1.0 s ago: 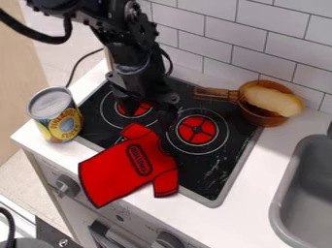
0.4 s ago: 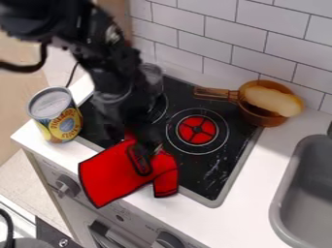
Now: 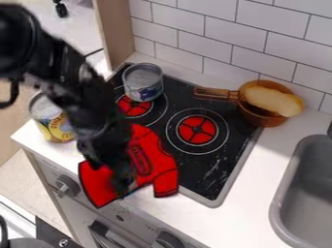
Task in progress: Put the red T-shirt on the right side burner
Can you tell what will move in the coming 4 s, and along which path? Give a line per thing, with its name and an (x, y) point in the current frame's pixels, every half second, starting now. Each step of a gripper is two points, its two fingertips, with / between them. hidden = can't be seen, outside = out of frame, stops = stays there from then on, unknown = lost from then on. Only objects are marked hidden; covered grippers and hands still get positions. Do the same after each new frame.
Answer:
red T-shirt: (129, 166) (129, 165) (129, 160) (138, 155) (180, 150) (209, 141) (216, 141) stops
black robot gripper: (94, 169)/(122, 195) (104, 173)/(127, 199) (111, 170)/(126, 182) (128, 171)/(133, 174) (171, 164)/(177, 167) (203, 149)/(209, 151) (205, 154)/(228, 165) (183, 149)/(215, 164) (151, 135)/(184, 150)

